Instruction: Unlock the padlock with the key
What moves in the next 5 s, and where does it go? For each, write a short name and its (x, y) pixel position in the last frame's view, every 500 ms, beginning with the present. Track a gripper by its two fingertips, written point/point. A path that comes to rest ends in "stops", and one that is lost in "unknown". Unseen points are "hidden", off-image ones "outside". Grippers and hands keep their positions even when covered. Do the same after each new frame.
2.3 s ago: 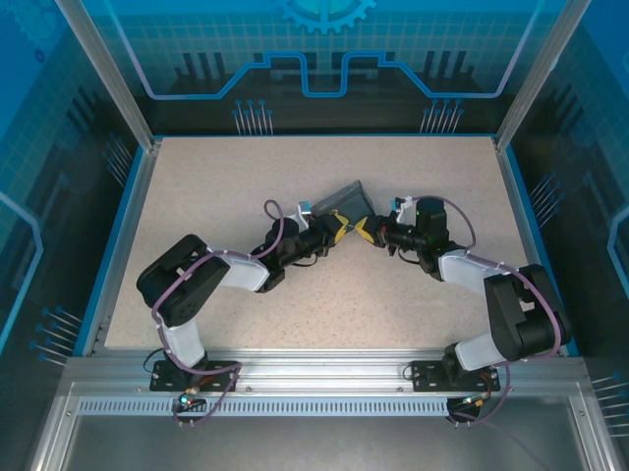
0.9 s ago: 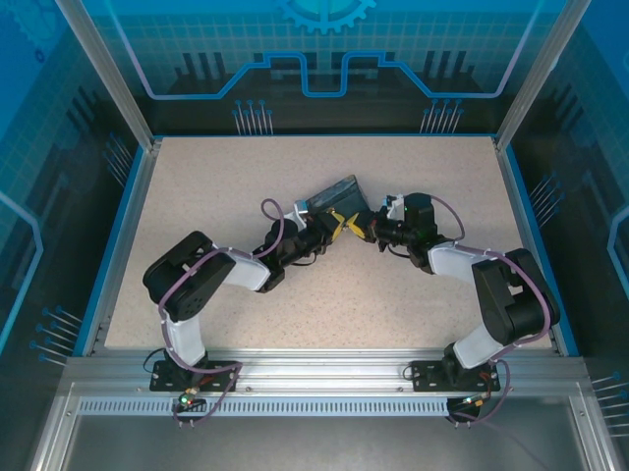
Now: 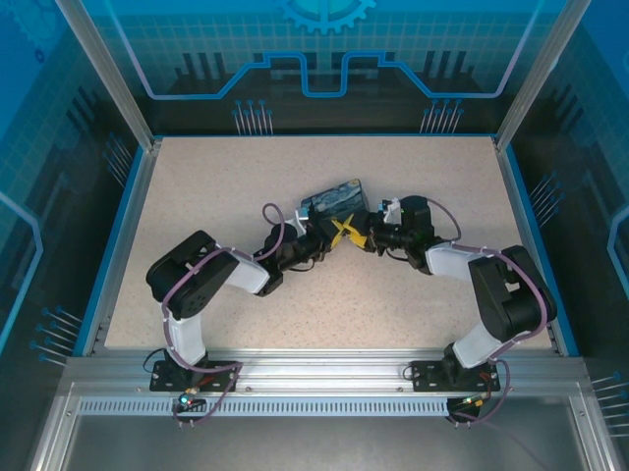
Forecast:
small blue padlock: (342, 232) (343, 237) (342, 237) (340, 237) (340, 237) (340, 237) (340, 237) (340, 237) (340, 237) (340, 240) (338, 247)
small metal key: (347, 234) (349, 240) hidden hidden hidden hidden hidden hidden hidden hidden (341, 257)
robot's left gripper: (342, 230)/(342, 228) (340, 237)/(340, 235) (340, 234)/(341, 232) (341, 234)/(343, 232) (342, 231)/(343, 229) (342, 232)/(343, 230) (342, 232)/(344, 230) (342, 232)/(343, 230) (342, 231)/(343, 229) (340, 232)/(342, 230) (335, 250)/(337, 249)
robot's right gripper: (345, 224)/(348, 233) (356, 234)/(368, 248) (349, 244)/(378, 241) (351, 241)/(370, 234) (347, 248)/(358, 242) (346, 239)/(358, 233) (344, 241)/(356, 235) (345, 239)/(348, 237) (345, 239)/(347, 239) (345, 242)/(363, 241) (345, 241)/(361, 246)

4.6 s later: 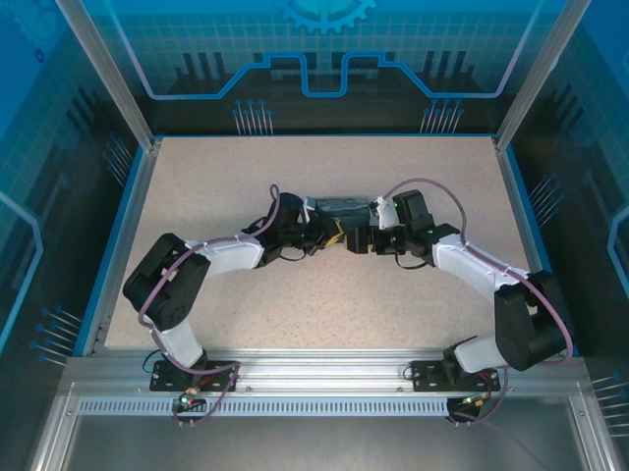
blue patterned tin box: (339, 216) (338, 218) (339, 216) (335, 213) (331, 210) (332, 211) (332, 211) (328, 210) stops
robot's left gripper: (339, 234)/(341, 233) (336, 252)/(338, 250) (337, 256)/(344, 251) (329, 261)/(338, 254) (314, 244)/(327, 236) (304, 234)/(318, 225) stops
robot's right gripper: (346, 243)/(364, 243) (344, 242)/(360, 248) (343, 241)/(358, 249) (340, 219)/(355, 228) (345, 230)/(360, 238) (347, 243)/(360, 247) (343, 243)/(353, 245) (341, 245)/(348, 246) (340, 248)/(345, 249) (337, 244)/(349, 245) (333, 243)/(344, 244)

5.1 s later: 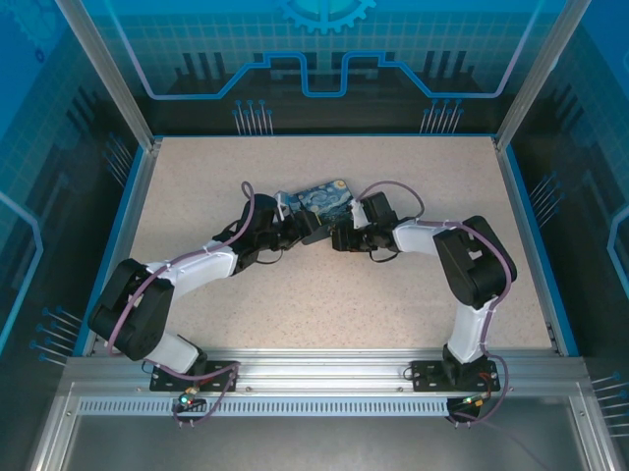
small blue padlock: (335, 238) (333, 238) (335, 239) (337, 239) (341, 240) (345, 240) (346, 240) (347, 240) (349, 237) (354, 233) (356, 230)
small metal key: hidden hidden hidden hidden hidden hidden hidden (340, 250) (342, 245) (347, 239) (349, 235)
robot's left gripper: (305, 232)/(318, 223) (306, 231)/(318, 222) (304, 231)/(317, 221) (297, 231)/(311, 221) (283, 226)/(301, 217) (286, 226)/(304, 219) (292, 226)/(312, 220) (297, 227)/(316, 221) (299, 227)/(317, 222) stops
robot's right gripper: (333, 244)/(344, 244) (329, 245)/(340, 244) (332, 245)/(339, 244) (335, 245)/(338, 245) (339, 247)/(341, 247) (341, 246)/(343, 246) (341, 244)/(343, 245) (340, 244)/(341, 245) (345, 239)/(346, 240) (347, 233)/(348, 233) (354, 231)/(355, 231)

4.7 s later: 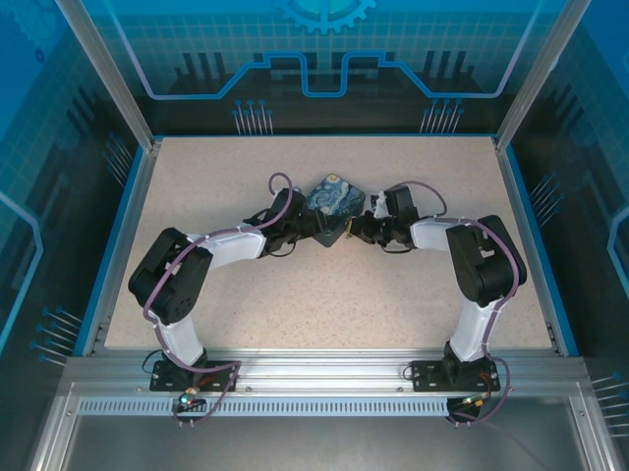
blue patterned tin box: (334, 209) (335, 209) (336, 208) (336, 208) (338, 207) (345, 208) (349, 211) (347, 209) stops
small blue padlock: (355, 231) (356, 229) (358, 227) (359, 226) (362, 225) (369, 228) (371, 233) (372, 231) (373, 229) (379, 229) (389, 231)
small metal key: (348, 236) (350, 234) (351, 232) (352, 231) (355, 230) (362, 233) (364, 240) (365, 237) (365, 235) (372, 234) (381, 236)
robot's right gripper: (350, 231)/(351, 232) (355, 231)/(356, 232) (357, 230)/(358, 230) (353, 225)/(354, 226) (358, 224)/(359, 225) (363, 228)/(364, 228) (364, 236)/(365, 236) (364, 232)/(365, 233) (366, 226)/(367, 227) (379, 231)/(380, 232) (396, 234)/(401, 239)

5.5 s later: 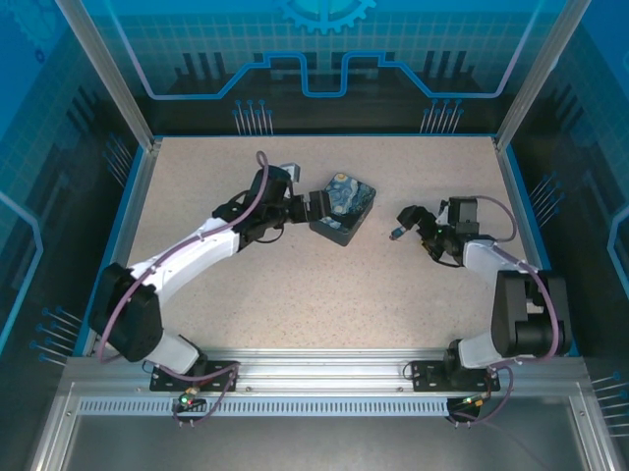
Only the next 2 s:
robot's left gripper: (294, 206)/(325, 202) (211, 201)/(246, 192) (185, 217)/(221, 210) (200, 225)/(233, 222) (201, 220)/(234, 218)
robot's right gripper: (400, 219)/(419, 241) (417, 196)/(449, 209) (431, 223)/(466, 229) (416, 223)/(450, 223) (410, 220)/(443, 217)

